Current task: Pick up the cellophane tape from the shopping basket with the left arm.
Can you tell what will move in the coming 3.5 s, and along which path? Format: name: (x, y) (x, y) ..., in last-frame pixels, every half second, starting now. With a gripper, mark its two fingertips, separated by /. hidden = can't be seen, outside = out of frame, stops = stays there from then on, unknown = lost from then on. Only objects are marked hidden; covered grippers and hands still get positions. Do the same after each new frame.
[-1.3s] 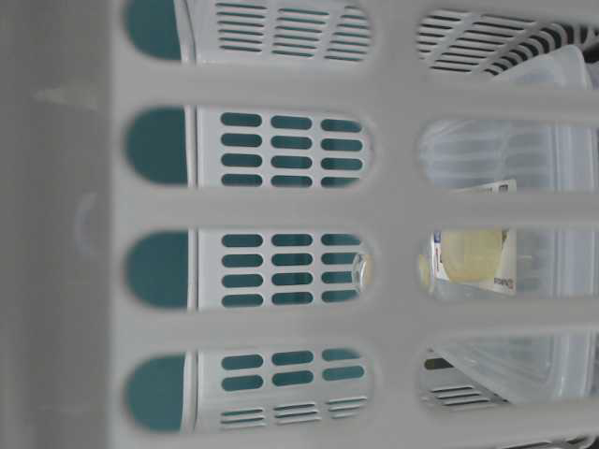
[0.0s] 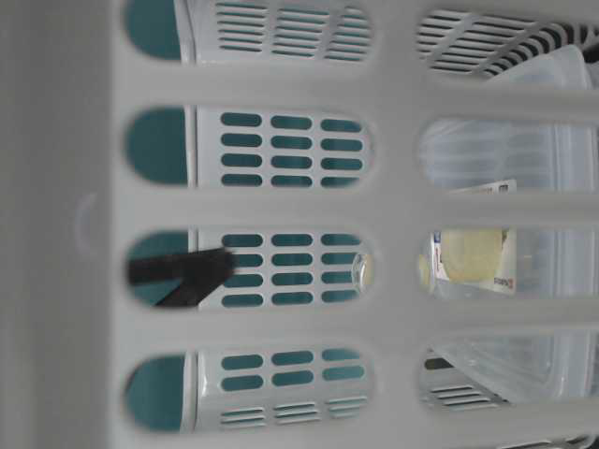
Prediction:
yellowish cellophane tape roll: (472, 247) (472, 247) (475, 246) (404, 236) (266, 224) (99, 234) stops
black robot gripper: (235, 263)/(230, 253) (394, 239)/(381, 229) (493, 243)/(478, 233) (438, 239)/(428, 232) (290, 229)/(283, 222) (116, 236)/(111, 229) stops

